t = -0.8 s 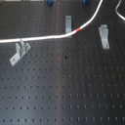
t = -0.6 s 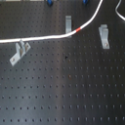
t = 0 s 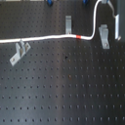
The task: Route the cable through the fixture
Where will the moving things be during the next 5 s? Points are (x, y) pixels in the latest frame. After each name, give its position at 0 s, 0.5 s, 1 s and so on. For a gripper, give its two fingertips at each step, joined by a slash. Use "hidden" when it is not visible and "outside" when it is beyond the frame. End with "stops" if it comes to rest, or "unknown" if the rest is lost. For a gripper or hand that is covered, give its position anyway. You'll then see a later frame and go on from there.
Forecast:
white cable with red band: (76, 36) (76, 37) (77, 38) (77, 39) (78, 40) (79, 40) (80, 40) (81, 39) (81, 38) (80, 38) (79, 38)
robot gripper: (104, 3)/(104, 1) (102, 6)/(101, 4) (98, 12)/(98, 10) (95, 19)/(95, 16) (96, 19)/(96, 16) (99, 18)/(98, 15) (106, 16)/(105, 13) (111, 14)/(110, 11) (108, 15)/(107, 12) (103, 17)/(103, 15) (97, 20)/(97, 17)

